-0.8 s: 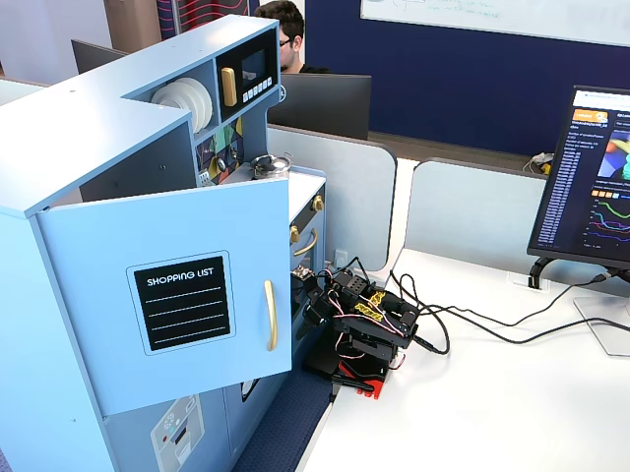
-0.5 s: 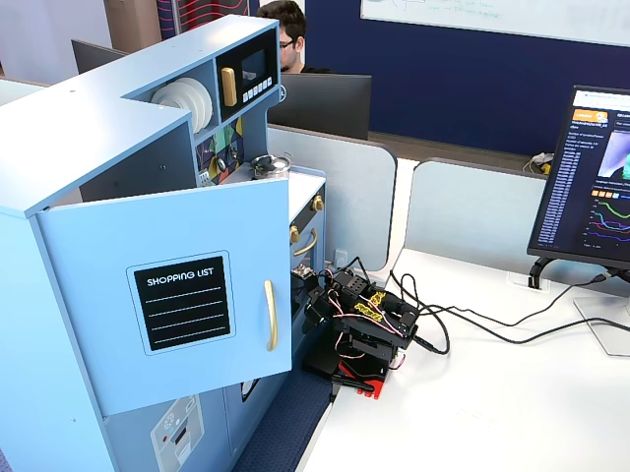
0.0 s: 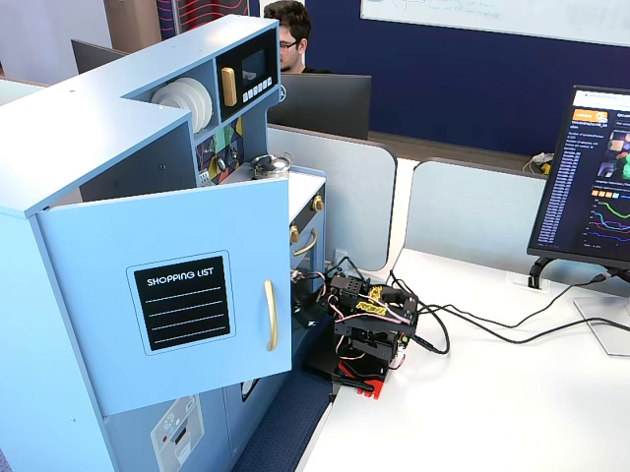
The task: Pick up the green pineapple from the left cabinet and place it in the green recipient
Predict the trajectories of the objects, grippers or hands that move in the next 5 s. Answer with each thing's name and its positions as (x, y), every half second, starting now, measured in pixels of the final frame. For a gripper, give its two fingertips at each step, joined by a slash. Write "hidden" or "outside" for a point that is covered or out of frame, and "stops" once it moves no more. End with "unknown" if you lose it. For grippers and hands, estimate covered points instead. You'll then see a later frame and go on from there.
black robot gripper: (250, 316)/(250, 324) (234, 310)/(237, 326) (217, 303)/(222, 326) (202, 299)/(208, 325) (189, 299)/(195, 326) (177, 304)/(183, 327) (173, 315)/(176, 327) (170, 313)/(173, 325) (210, 300)/(213, 313) (237, 243)/(234, 256) (226, 218)/(220, 230)

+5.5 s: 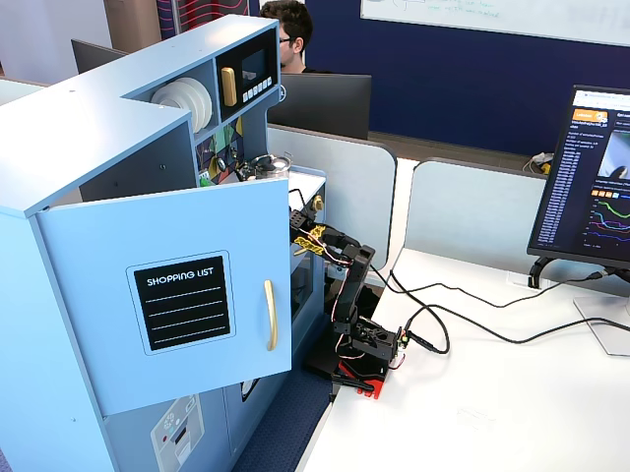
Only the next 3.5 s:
black robot gripper: (215, 194)/(207, 205) (221, 190)/(207, 209) (232, 191)/(217, 211) (248, 230)/(238, 244) (261, 277)/(257, 286) (262, 314)/(260, 320) (265, 318)/(263, 324) (267, 321)/(265, 327)

